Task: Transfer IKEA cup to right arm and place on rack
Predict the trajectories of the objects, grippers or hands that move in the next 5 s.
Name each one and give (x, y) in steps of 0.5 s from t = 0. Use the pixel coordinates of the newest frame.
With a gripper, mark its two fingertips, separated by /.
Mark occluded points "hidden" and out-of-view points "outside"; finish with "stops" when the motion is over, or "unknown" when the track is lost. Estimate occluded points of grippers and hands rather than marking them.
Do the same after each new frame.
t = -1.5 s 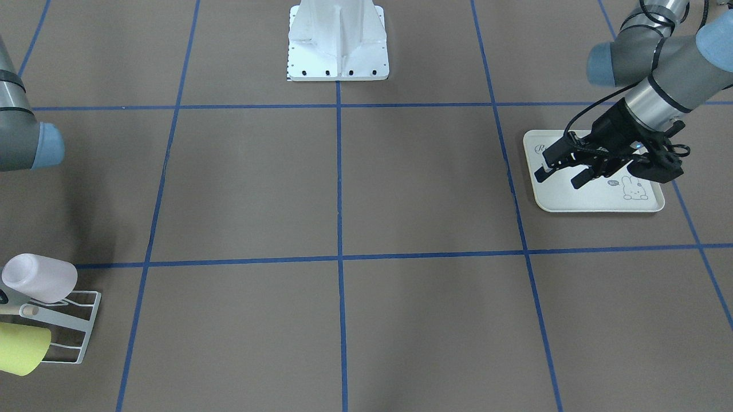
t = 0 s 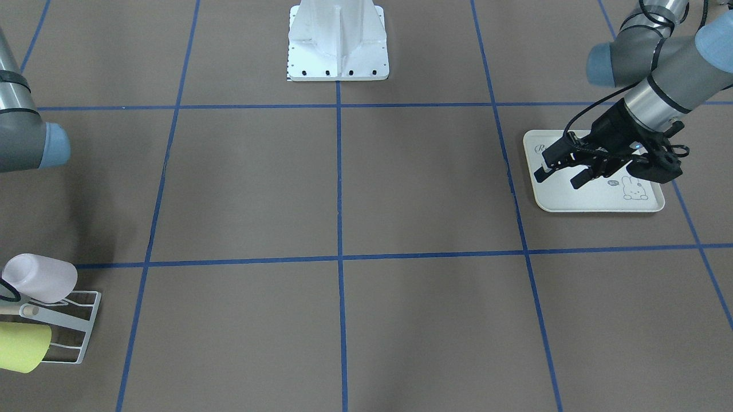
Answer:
robot's left gripper: (570, 188)/(535, 181) (569, 187)/(535, 181) (571, 187)/(536, 179) (572, 187)/(538, 179) (581, 189)/(546, 181) (622, 196)/(584, 187) (719, 190)/(673, 181) outside outside outside outside
robot's right gripper: outside outside outside outside outside outside (9, 270)/outside outside outside outside outside

